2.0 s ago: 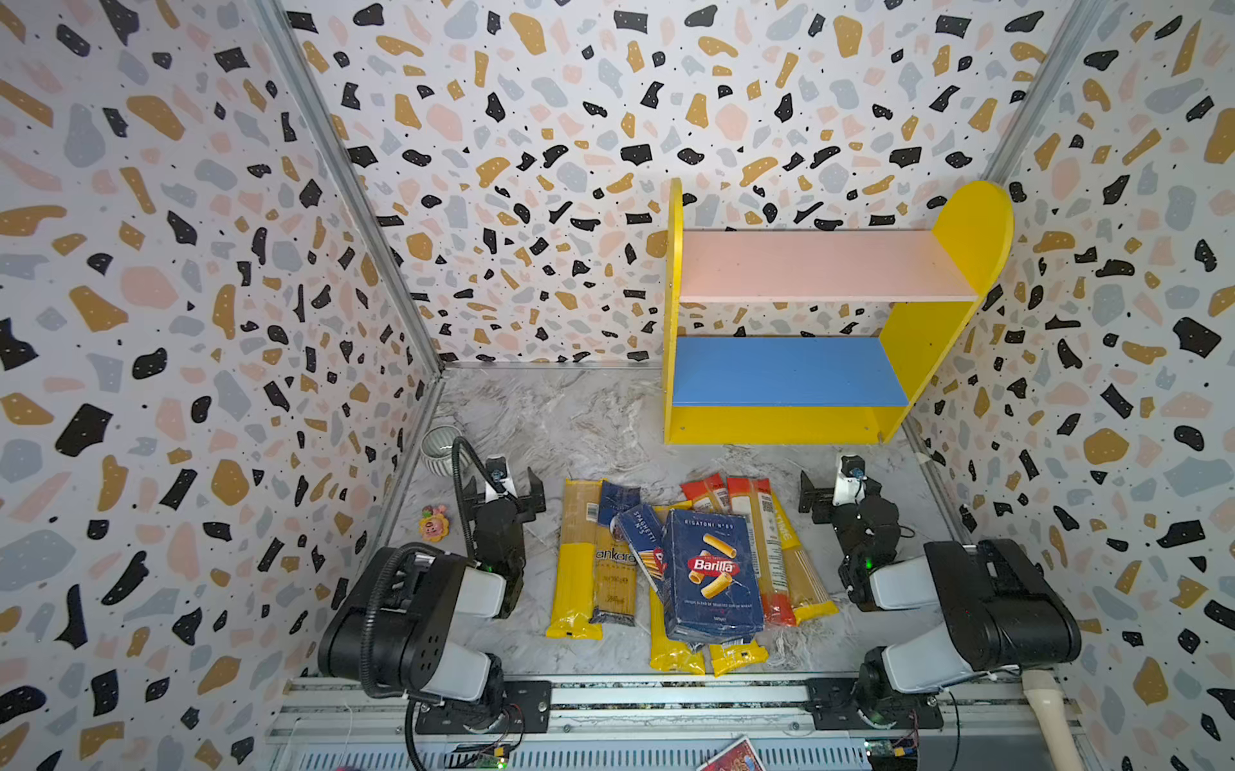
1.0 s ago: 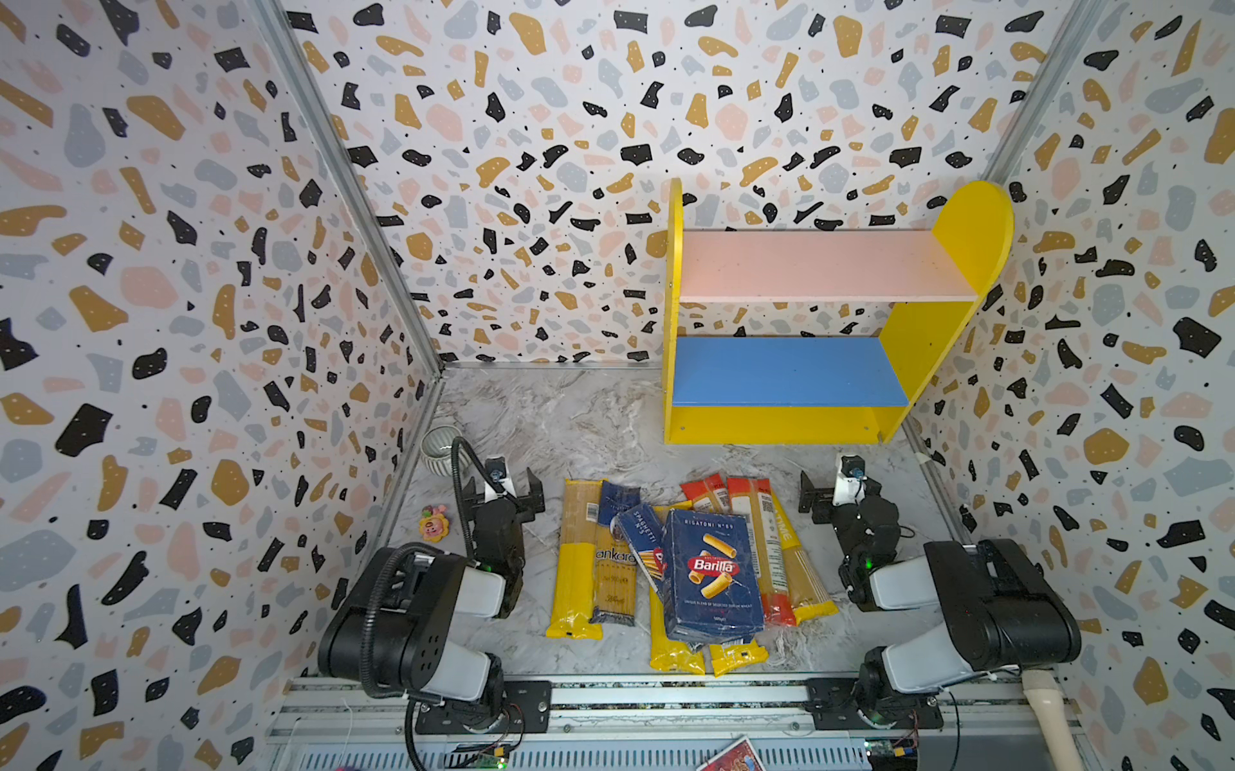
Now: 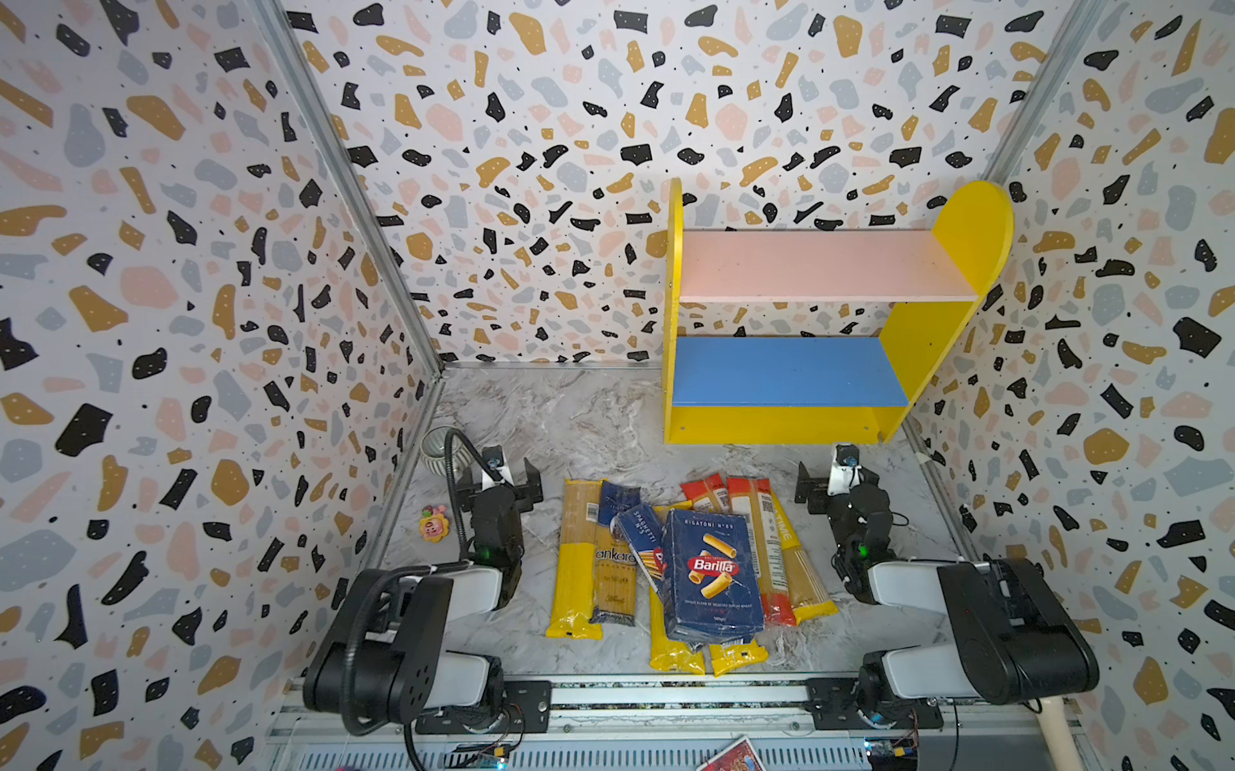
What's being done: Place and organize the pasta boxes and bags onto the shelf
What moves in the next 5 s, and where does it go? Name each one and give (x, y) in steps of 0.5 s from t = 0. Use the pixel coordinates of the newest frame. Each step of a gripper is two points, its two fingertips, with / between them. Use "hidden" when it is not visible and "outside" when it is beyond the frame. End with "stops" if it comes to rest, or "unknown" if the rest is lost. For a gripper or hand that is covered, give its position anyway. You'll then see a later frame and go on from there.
blue Barilla rigatoni bag: (714, 572) (714, 572) (714, 572) (714, 572) (714, 572) (714, 572) (713, 573) (709, 574) (700, 570) (694, 558) (688, 550)
robot's left gripper: (475, 472)/(525, 463) (528, 413)/(582, 409) (589, 401)/(638, 402) (588, 459)/(635, 462) (585, 489)/(635, 493) (598, 492)/(647, 488) (621, 519)/(669, 520) (633, 534)/(673, 535) (641, 547)/(665, 547) (654, 547)/(671, 547) (655, 542)/(670, 541)
robot's right gripper: (801, 464)/(849, 464) (759, 414)/(808, 414) (759, 424)/(801, 423) (731, 486)/(771, 487) (730, 553)/(772, 557) (737, 579)/(777, 585) (733, 605)/(768, 612) (716, 619)/(746, 628) (705, 611)/(731, 621) (700, 595)/(722, 606) (690, 583)/(710, 594)

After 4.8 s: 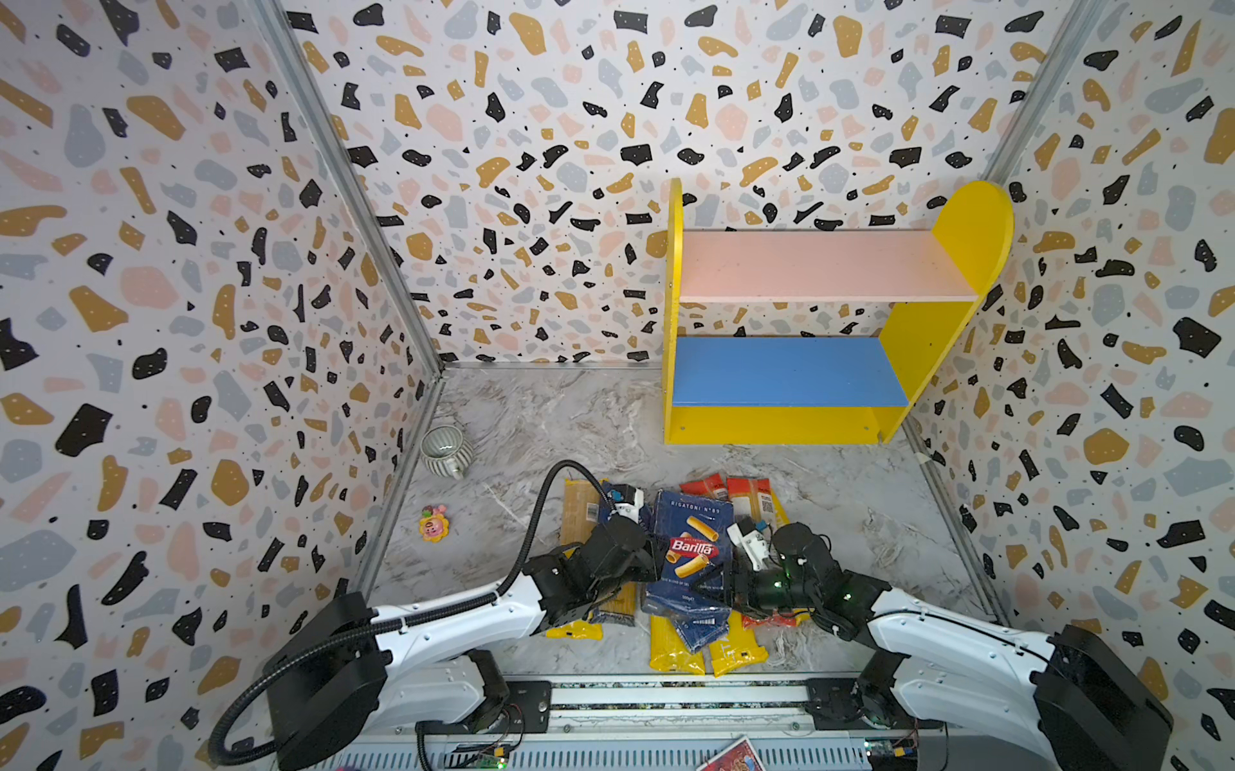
blue Barilla rigatoni bag: (689, 553) (687, 545) (681, 542) (691, 517) (700, 493) (727, 431) (744, 378) (736, 360) (717, 357) stops
robot's left gripper: (656, 544)/(671, 544) (653, 541)/(668, 541) (650, 537)/(665, 536) (632, 535)/(672, 536) (586, 508)/(639, 507) (582, 489)/(638, 491) (592, 480)/(647, 485) (586, 476)/(640, 480) (585, 474)/(638, 476) (586, 479)/(639, 482) (582, 504)/(632, 504)
robot's right gripper: (690, 589)/(711, 600) (697, 575)/(710, 584) (684, 567)/(696, 578) (684, 557)/(692, 565) (702, 523)/(707, 532) (754, 428)/(759, 437) (744, 403)/(752, 414) (738, 372)/(746, 382) (713, 365)/(730, 378) (735, 362)/(763, 373) (718, 456)/(756, 458)

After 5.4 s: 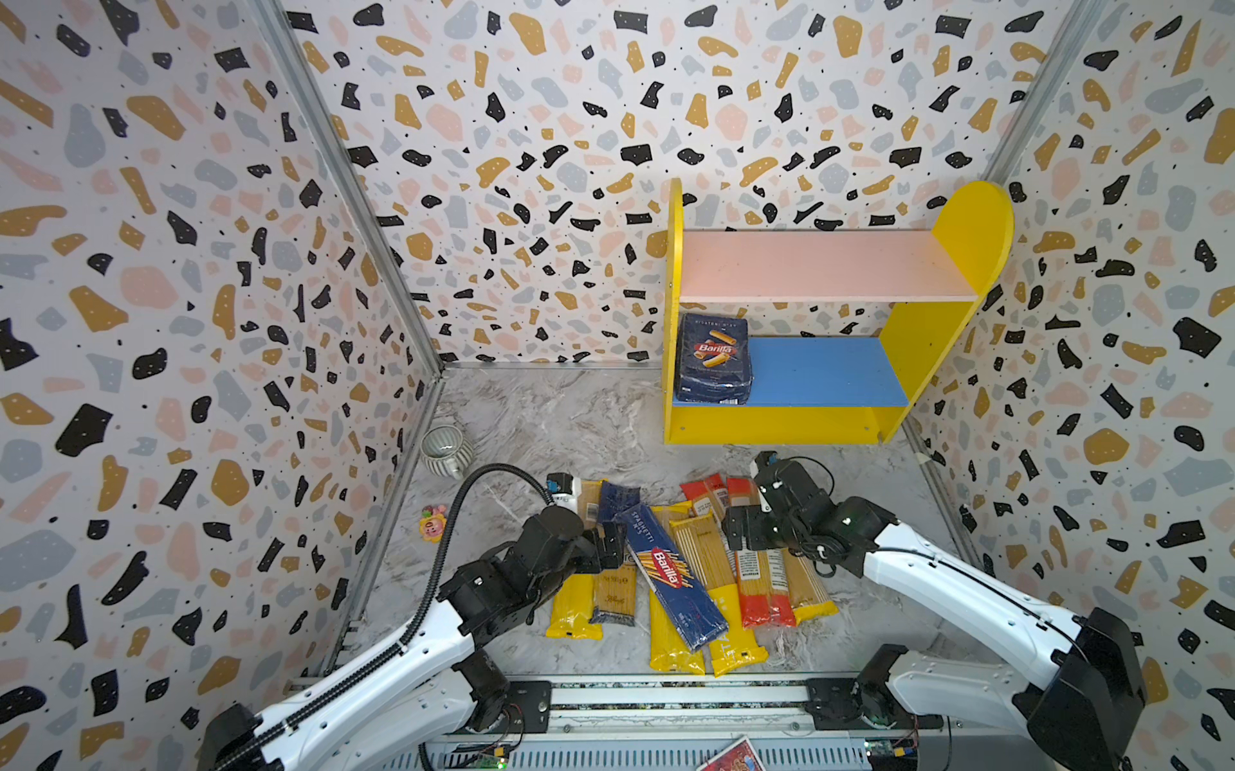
red spaghetti bag: (758, 549) (758, 549) (757, 547) (756, 542) (763, 532) (785, 471) (793, 400) (784, 372) (770, 366) stops
robot's left gripper: (576, 529)/(624, 526) (584, 529)/(631, 527) (586, 528)/(634, 527) (585, 524)/(633, 524) (583, 520)/(631, 520) (581, 519)/(630, 518) (588, 509)/(638, 509) (590, 491)/(639, 490) (590, 492)/(639, 490) (584, 493)/(633, 491) (577, 501)/(625, 497)
robot's right gripper: (724, 524)/(771, 522) (742, 568)/(792, 571) (731, 580)/(767, 581) (750, 571)/(762, 574) (750, 571)/(761, 573) (772, 501)/(782, 504) (780, 421)/(790, 425) (767, 382)/(776, 386) (749, 368)/(767, 374) (748, 362)/(770, 369) (774, 382)/(806, 390)

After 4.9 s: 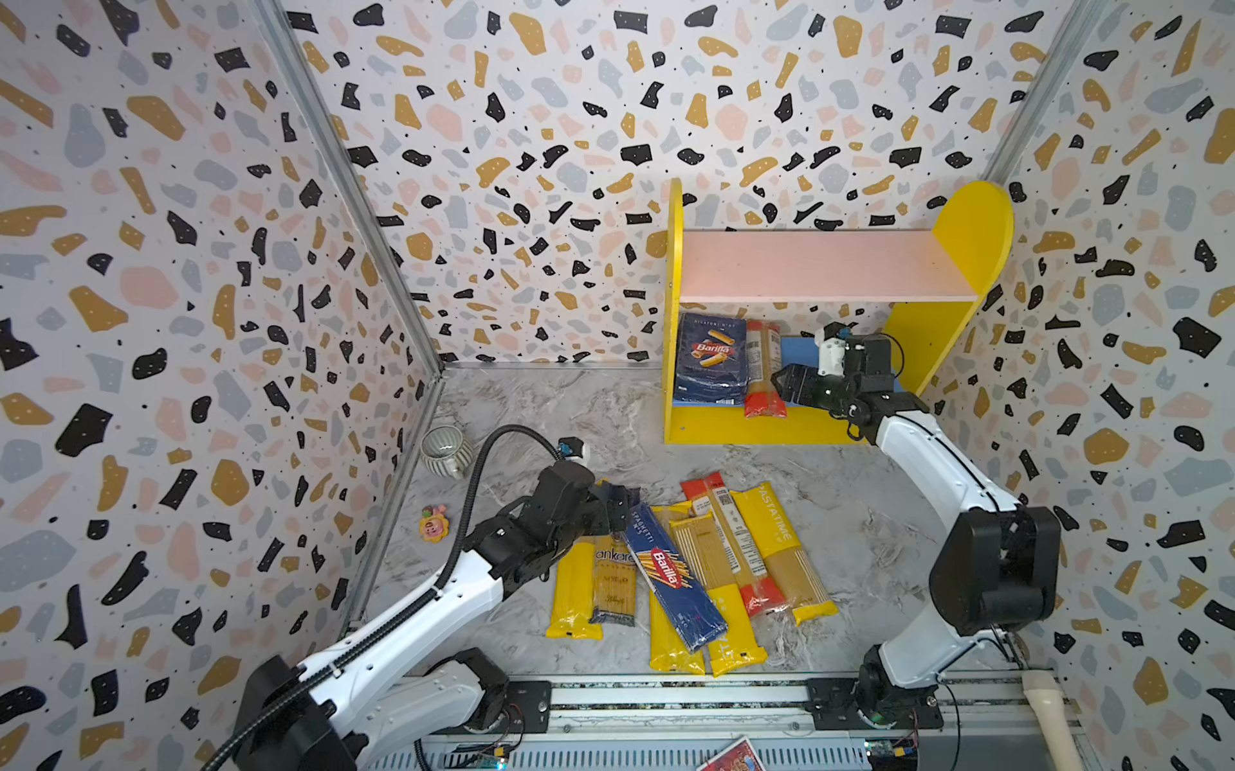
blue Barilla spaghetti pack: (670, 574) (670, 574) (670, 574) (670, 574) (692, 560) (721, 537) (759, 494) (799, 442) (823, 396) (815, 367) (797, 365)
robot's left gripper: (579, 498)/(628, 494) (557, 513)/(606, 506) (540, 527)/(590, 518) (538, 529)/(587, 521) (540, 531)/(589, 522) (543, 530)/(592, 521) (560, 507)/(610, 500) (615, 463)/(662, 459) (648, 439)/(695, 439) (651, 442)/(697, 444) (647, 447)/(693, 449)
robot's right gripper: (771, 377)/(801, 385) (690, 489)/(724, 480) (660, 599)/(697, 574) (664, 618)/(701, 594) (690, 598)/(708, 591) (720, 570)/(733, 571) (755, 523)/(764, 528) (791, 468)/(797, 476) (810, 417)/(819, 425) (804, 380)/(815, 387) (784, 369)/(810, 380)

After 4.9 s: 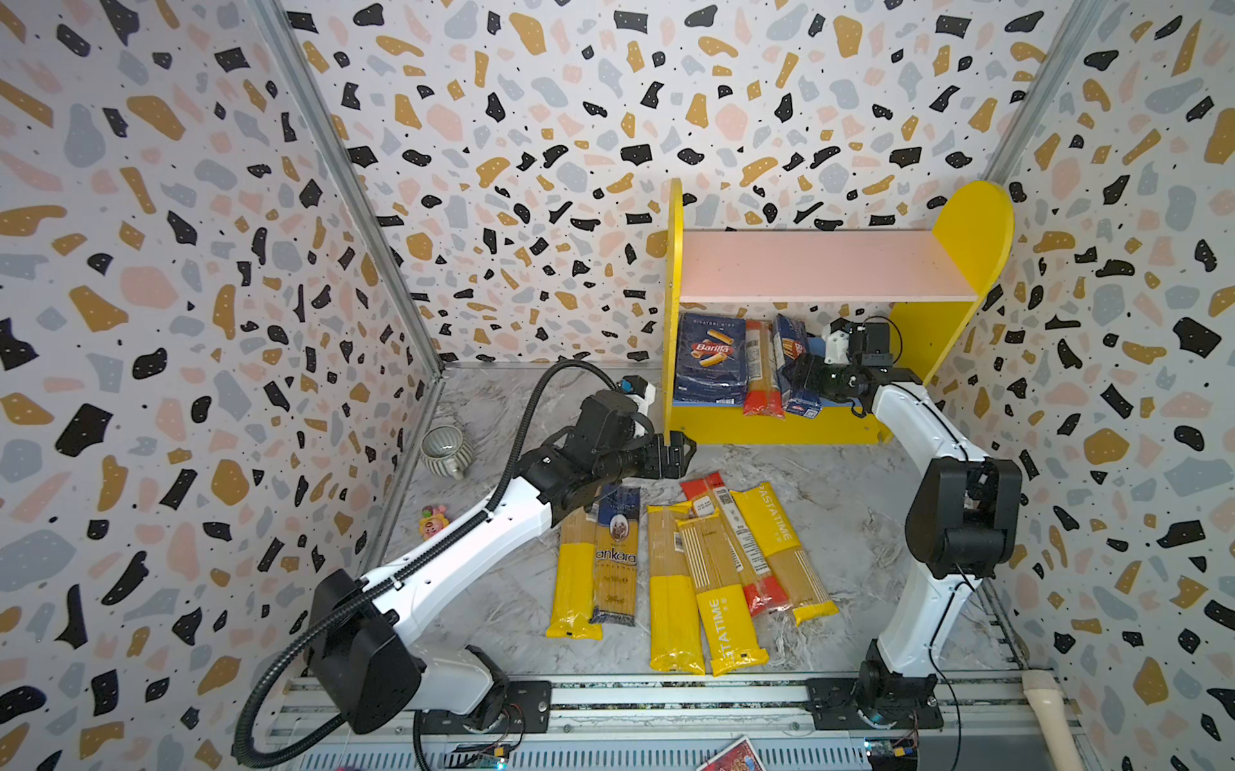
yellow Pastatime spaghetti bag: (720, 590) (720, 590) (720, 590) (720, 590) (720, 590) (716, 588) (721, 573) (727, 554) (740, 509) (785, 444) (828, 394)
robot's left gripper: (648, 445)/(694, 447) (636, 452)/(683, 455) (595, 491)/(642, 492) (560, 526)/(607, 522) (554, 529)/(601, 524) (553, 531)/(601, 526) (553, 525)/(601, 519) (559, 512)/(609, 506) (575, 486)/(627, 482) (596, 470)/(647, 470) (615, 465)/(665, 468)
robot's right gripper: (783, 370)/(807, 380) (793, 369)/(825, 380) (750, 450)/(789, 451) (707, 595)/(748, 583) (705, 639)/(748, 626) (707, 633)/(746, 621) (718, 612)/(733, 610) (721, 591)/(733, 593) (730, 543)/(736, 548) (780, 474)/(782, 481) (816, 415)/(818, 424)

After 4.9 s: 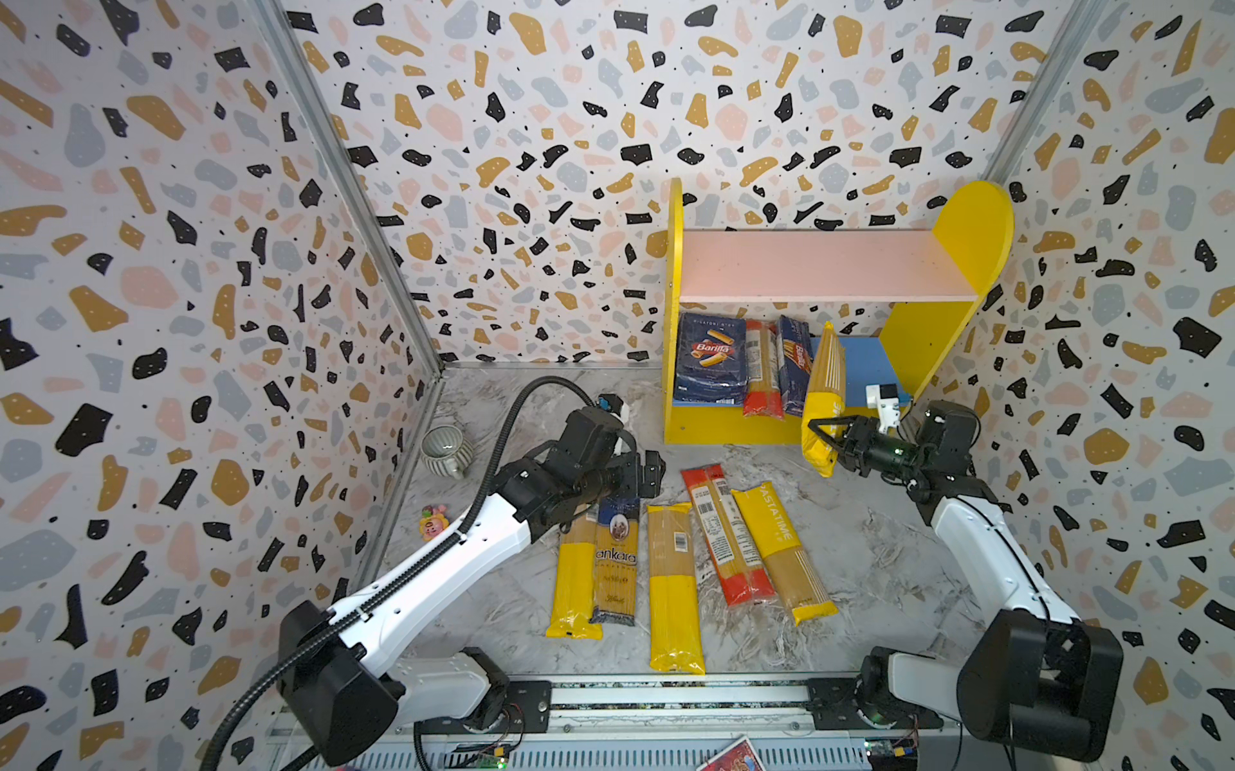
yellow Pastatime spaghetti bag: (824, 399) (849, 369) (851, 363) (845, 360) (836, 366) stops
yellow spaghetti bag with barcode: (673, 588) (673, 588) (673, 588) (673, 588) (673, 588) (673, 588) (673, 588) (673, 588) (672, 588) (673, 574) (683, 563)
robot's left gripper: (614, 465)/(663, 467) (636, 453)/(684, 456) (642, 455)/(689, 458) (643, 457)/(690, 460) (640, 453)/(687, 456) (616, 462)/(665, 464) (567, 505)/(618, 504) (528, 530)/(579, 525) stops
robot's right gripper: (811, 423)/(813, 432) (830, 386)/(835, 395) (834, 372)/(843, 380) (828, 377)/(839, 383) (825, 367)/(848, 377) (836, 379)/(864, 388) (726, 495)/(759, 491) (670, 617)/(714, 596) (646, 634)/(693, 614) (659, 604)/(689, 596) (676, 590)/(687, 589)

